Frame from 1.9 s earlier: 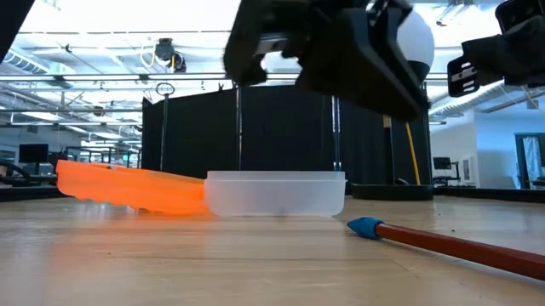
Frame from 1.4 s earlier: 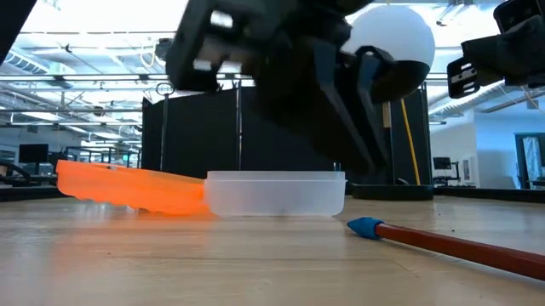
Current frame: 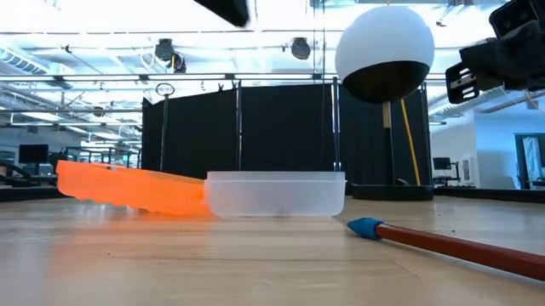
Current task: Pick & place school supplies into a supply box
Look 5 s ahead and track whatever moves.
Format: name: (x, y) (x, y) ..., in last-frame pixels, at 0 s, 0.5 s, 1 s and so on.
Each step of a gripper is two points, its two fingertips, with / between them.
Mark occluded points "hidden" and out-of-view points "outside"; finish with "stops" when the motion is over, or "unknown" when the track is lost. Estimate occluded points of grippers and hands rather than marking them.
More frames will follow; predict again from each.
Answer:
red pencil with blue eraser cap: (458, 248) (458, 248) (458, 248) (458, 248) (458, 248) (458, 248) (458, 248) (461, 247) (455, 239) (378, 143) (273, 62)
robot's left gripper: (253, 23)/(250, 23) outside (120, 47)/(118, 47) (139, 78)/(136, 78) (140, 84)/(137, 84) (141, 77)/(138, 77) (141, 76)/(138, 76) (141, 77)/(138, 76) (141, 77)/(138, 77) (141, 77)/(139, 77) (148, 84)/(146, 84)
robot's right gripper: (465, 51)/(465, 51) (444, 64)/(444, 64) (406, 41)/(406, 41) outside (371, 133)/(371, 133) (344, 151)/(380, 161) (343, 164)/(394, 180) (363, 248)/(410, 248) (375, 249)/(380, 248) (287, 93)/(290, 95) (245, 63)/(247, 64)

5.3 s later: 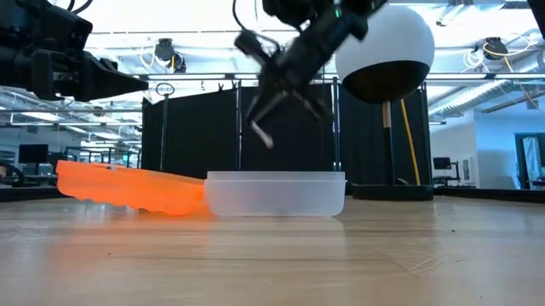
red pencil with blue eraser cap: (261, 134) (290, 166) (288, 185) (279, 201) hidden hidden hidden hidden hidden hidden hidden
robot's left gripper: (149, 85)/(148, 85) (151, 78)/(149, 78) (151, 77)/(149, 77) (150, 77)/(149, 77) (150, 77)/(149, 77) (151, 77)/(149, 77) (150, 78)/(148, 78) (151, 57)/(151, 57) (153, 71)/(153, 70) (139, 30)/(139, 30) (123, 23)/(123, 23)
robot's right gripper: (246, 123)/(248, 124) (274, 158)/(275, 160) (279, 190)/(281, 191) (269, 174)/(284, 182) (287, 179)/(303, 186) (276, 140)/(289, 147) outside (353, 18)/(353, 19) (389, 54)/(389, 54) (409, 37)/(409, 37) (440, 55)/(440, 55)

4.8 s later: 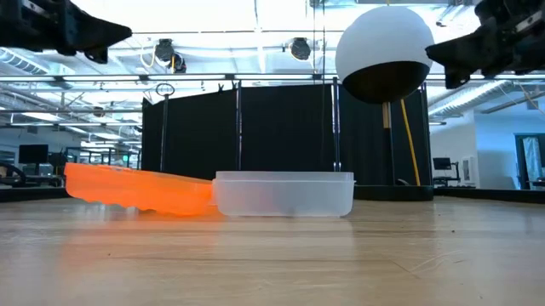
robot's left gripper: (132, 32)/(132, 32) (116, 30)/(116, 30) (115, 65)/(115, 65) stops
robot's right gripper: (428, 45)/(428, 45) (454, 49)/(454, 49) (451, 50)/(451, 50) (450, 70)/(450, 70) stops

